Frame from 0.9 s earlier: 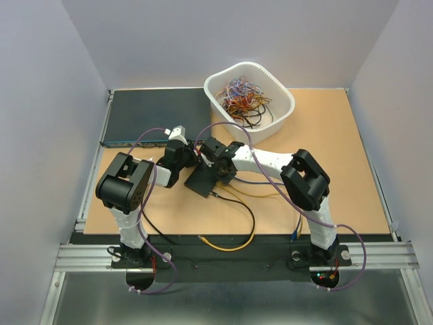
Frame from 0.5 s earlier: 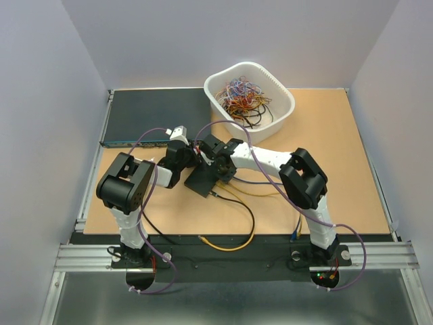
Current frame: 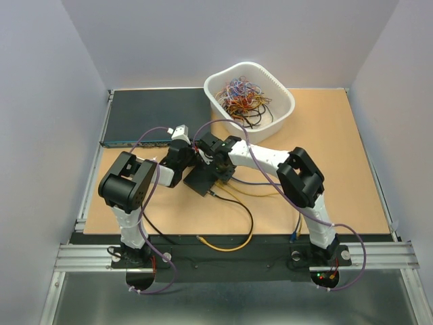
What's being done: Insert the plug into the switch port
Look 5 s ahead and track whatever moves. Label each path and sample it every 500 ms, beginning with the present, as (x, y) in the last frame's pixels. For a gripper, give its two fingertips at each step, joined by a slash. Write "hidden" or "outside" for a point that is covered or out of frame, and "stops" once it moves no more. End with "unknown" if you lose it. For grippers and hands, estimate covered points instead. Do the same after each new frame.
robot's left gripper: (201, 154)/(204, 153) (201, 154)/(204, 153) (202, 154)/(205, 153) (205, 156)/(208, 155) (205, 158)/(208, 157) (205, 158)/(208, 157) (213, 159)/(215, 159) (213, 160)/(215, 159) (209, 160)/(212, 160) (205, 165)/(207, 164) (196, 160)/(200, 159)
robot's right gripper: (224, 182)/(225, 181) (224, 181)/(225, 180) (223, 182)/(224, 181) (223, 182)/(225, 181) (225, 183)/(226, 182) (223, 185)/(224, 184) (216, 180)/(218, 179) (218, 180)/(219, 179) (214, 180)/(220, 175) (217, 182)/(225, 175) (220, 186)/(234, 176)

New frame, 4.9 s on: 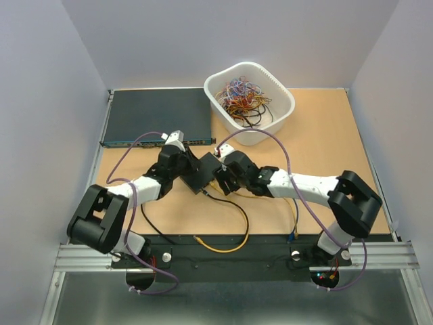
robot's left gripper: (199, 163)/(202, 162) (175, 155)/(191, 151) (160, 164)/(177, 159) (158, 168)/(175, 163) (160, 168)/(176, 163) (160, 169)/(176, 164) (159, 172)/(178, 165) (144, 171)/(162, 160) (114, 174)/(130, 157) (112, 163)/(131, 151) (125, 153)/(144, 147)
robot's right gripper: (220, 185)/(231, 177) (225, 187)/(241, 175) (234, 187)/(252, 175) (241, 189)/(259, 180) (243, 198)/(260, 190) (253, 194)/(270, 187) (253, 195)/(269, 188) (251, 197)/(267, 190) (249, 199)/(266, 192) stops

